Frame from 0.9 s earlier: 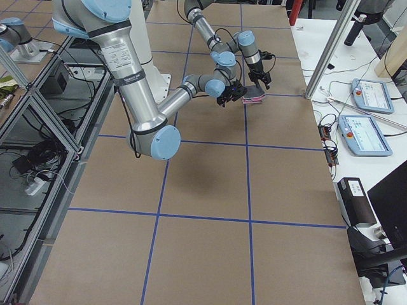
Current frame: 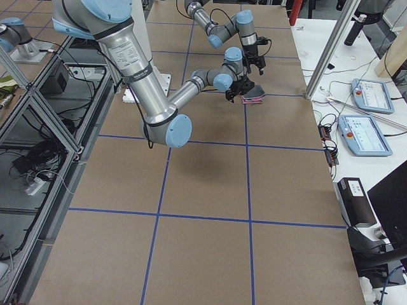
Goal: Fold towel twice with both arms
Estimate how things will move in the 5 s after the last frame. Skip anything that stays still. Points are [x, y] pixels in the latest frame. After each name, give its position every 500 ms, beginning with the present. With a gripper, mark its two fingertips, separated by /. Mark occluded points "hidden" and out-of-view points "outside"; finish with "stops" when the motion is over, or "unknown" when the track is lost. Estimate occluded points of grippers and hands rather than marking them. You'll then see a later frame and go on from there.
pink and grey towel: [253, 95] [253, 95] [253, 95] [253, 95] [253, 95] [253, 95] [253, 95] [253, 95] [253, 95] [249, 95] [245, 96]
robot's left gripper: [250, 74]/[261, 75] [243, 64]/[254, 65] stops
robot's right gripper: [245, 93]/[233, 102] [254, 94]/[241, 101] [246, 93]/[235, 101] [247, 94]/[237, 101] [250, 94]/[239, 101] [251, 93]/[241, 100] [251, 94]/[241, 101] [250, 96]/[242, 101] [246, 98]/[246, 98] [245, 100]/[245, 100] [240, 99]/[240, 99]

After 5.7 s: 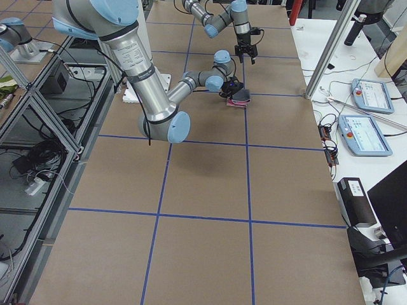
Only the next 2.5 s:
robot's left gripper: [242, 64]/[253, 65] [242, 64]/[253, 65] [242, 64]/[253, 65] [243, 60]/[253, 61] [235, 42]/[239, 46] [231, 16]/[229, 23]
robot's right gripper: [231, 99]/[231, 99] [230, 97]/[224, 101] [232, 92]/[221, 100] [242, 93]/[231, 102] [250, 109]/[240, 120] [246, 143]/[241, 157]

